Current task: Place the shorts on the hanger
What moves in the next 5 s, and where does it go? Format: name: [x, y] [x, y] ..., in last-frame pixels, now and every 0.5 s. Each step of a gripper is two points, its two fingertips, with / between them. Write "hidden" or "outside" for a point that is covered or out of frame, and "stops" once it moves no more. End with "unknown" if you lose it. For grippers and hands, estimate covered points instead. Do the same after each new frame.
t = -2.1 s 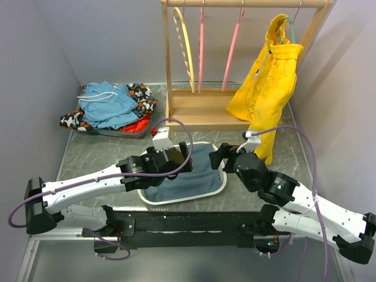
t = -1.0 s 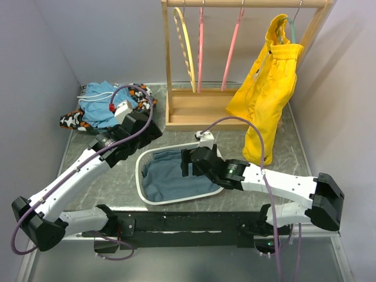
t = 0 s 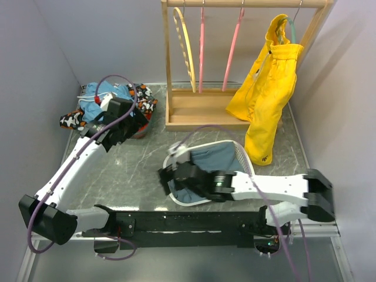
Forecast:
light blue shorts: [107, 106] [107, 106] [107, 106] [107, 106] [107, 106] [107, 106] [107, 106] [109, 105] [118, 111] [130, 130] [138, 151]
white basket with gray-blue cloth: [209, 173] [210, 172] [231, 171] [256, 175] stops
yellow shorts on green hanger: [267, 88] [267, 88] [269, 87] [274, 84] stops
robot's left gripper: [129, 134]/[146, 121] [124, 127]/[140, 113] [126, 127]/[142, 113] [127, 130]/[143, 116] [114, 121]/[128, 107] [120, 105]/[130, 97] [129, 106]/[130, 105] [117, 88]/[117, 88] [88, 56]/[88, 56] [122, 97]/[122, 97] [130, 115]/[130, 115]
robot's right gripper: [161, 180]/[179, 168] [143, 191]/[155, 173] [163, 166]/[179, 156] [188, 163]/[207, 157] [187, 161]/[206, 156] [183, 161]/[202, 154] [183, 160]/[202, 153] [181, 161]/[200, 154] [170, 148]/[190, 140] [173, 149]/[192, 145] [170, 145]/[188, 145]

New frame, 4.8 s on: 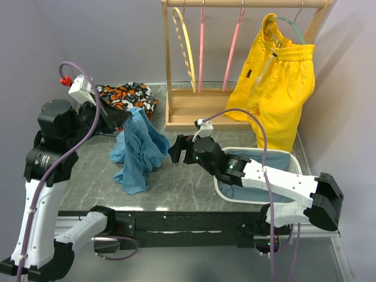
light blue shorts: [139, 150] [139, 152] [148, 151] [171, 148] [177, 161] [178, 169] stops
robot's left gripper: [130, 112]/[130, 112] [132, 117]/[132, 117] [133, 119]/[133, 119] [140, 115]/[140, 115] [144, 144]/[148, 143] [135, 143]/[154, 138] [131, 144]/[151, 138] [132, 144]/[151, 138] [132, 143]/[151, 137] [134, 148]/[151, 143] [137, 153]/[152, 148]
robot's right gripper: [169, 150]/[187, 148] [163, 153]/[178, 153] [195, 136]/[195, 136] [219, 114]/[219, 114] [207, 146]/[209, 146] [218, 116]/[232, 118] [225, 57]/[242, 61] [229, 63]/[243, 66] [236, 63]/[243, 64] [238, 60]/[240, 60] [240, 58]/[242, 58]

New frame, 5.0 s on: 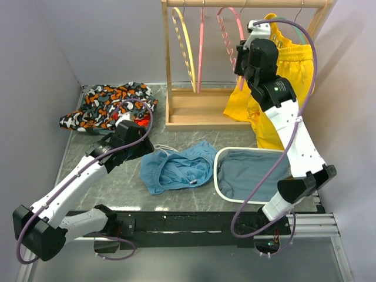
pink hanger: [234, 42] [236, 41] [240, 46] [247, 61] [230, 128] [211, 165] [197, 167] [183, 168] [179, 167] stops
robot's left gripper: [137, 152]/[152, 147] [145, 163]/[159, 159] [147, 169]/[161, 165] [150, 175]/[163, 173] [153, 166]/[153, 166] [150, 147]/[150, 147] [152, 145]/[152, 145] [153, 153]/[153, 153] [148, 152]/[158, 152] [158, 145]/[168, 147] [162, 145]/[171, 146]
robot's right gripper: [239, 58]/[242, 58] [244, 55]/[246, 55] [246, 62]/[248, 62] [256, 74]/[258, 75] [242, 141]/[243, 141] [228, 173]/[229, 172] [213, 176]/[215, 175] [194, 178]/[196, 176] [187, 177]/[188, 176] stops

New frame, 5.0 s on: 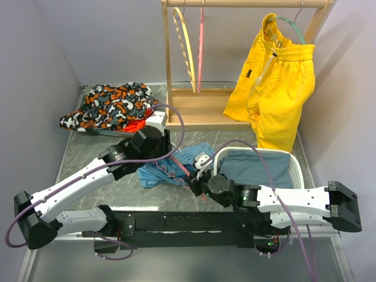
pink hanger: [178, 166] [176, 166] [174, 166] [173, 166] [170, 165] [168, 162] [168, 157] [171, 152] [172, 152] [173, 151] [170, 149]
robot's left gripper: [162, 145]/[171, 146] [160, 145]/[161, 145] [151, 145]/[152, 145] [148, 144]/[149, 143] [143, 143]/[144, 142] [135, 137]/[135, 137] [136, 128]/[136, 127] [136, 126]/[136, 126] [139, 126]/[139, 126] stops
robot's right gripper: [183, 177]/[185, 176] [180, 177]/[182, 175] [179, 169]/[194, 160] [185, 174]/[196, 170] [194, 170]/[194, 170] [195, 167]/[195, 167] [195, 168]/[195, 168] [198, 166]/[198, 166] [201, 168]/[201, 168] [187, 165]/[187, 165] [185, 156]/[185, 156]

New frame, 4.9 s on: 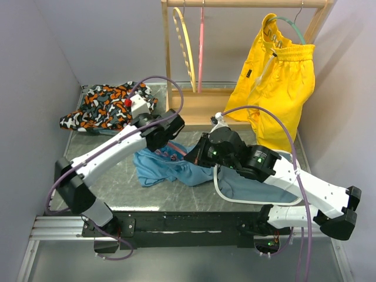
light blue shorts: [172, 164] [167, 161] [166, 158] [169, 161] [166, 180] [166, 180] [168, 180] [172, 174] [176, 169] [180, 167] [197, 153]
pink hanger: [171, 150] [163, 145] [157, 140] [154, 144] [150, 148] [152, 147] [159, 146] [174, 142] [181, 139] [191, 137] [216, 120]
robot's left gripper: [141, 128]/[141, 128] [144, 129]/[144, 129] [141, 121]/[142, 121] [147, 124]/[148, 124] [150, 125]/[150, 125] [151, 122]/[151, 122] [153, 119]/[153, 119] [144, 120]/[167, 119] [145, 117]/[169, 117] [148, 114]/[170, 118] [149, 114]/[171, 117]
robot's right gripper: [186, 157]/[186, 157] [183, 150]/[183, 150] [168, 132]/[168, 132] [169, 141]/[181, 132] [158, 175]/[174, 157] [141, 178]/[165, 167] [161, 162]/[164, 161] [179, 160]/[182, 158] [187, 162]/[190, 160] [197, 162]/[200, 161] [215, 146]/[218, 146]

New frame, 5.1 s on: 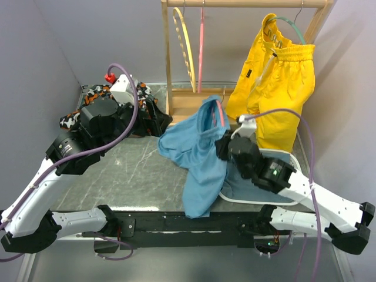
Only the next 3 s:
light blue shorts: [200, 151] [220, 116] [244, 84] [244, 71] [243, 73] stops
pink hanger: [219, 118] [242, 80] [259, 46] [262, 27] [260, 33] [261, 36] [260, 36]
robot's left gripper: [149, 114]/[171, 117] [151, 118]/[173, 121] [150, 118]/[172, 120] [149, 118]/[171, 120] [151, 119]/[173, 121] [153, 127]/[175, 127] [158, 149]/[178, 148]
robot's right gripper: [216, 141]/[219, 141] [233, 103]/[236, 103] [248, 74]/[251, 74] [251, 51]/[254, 52] [250, 56]/[253, 57] [249, 65]/[264, 70] [204, 142]/[218, 141]

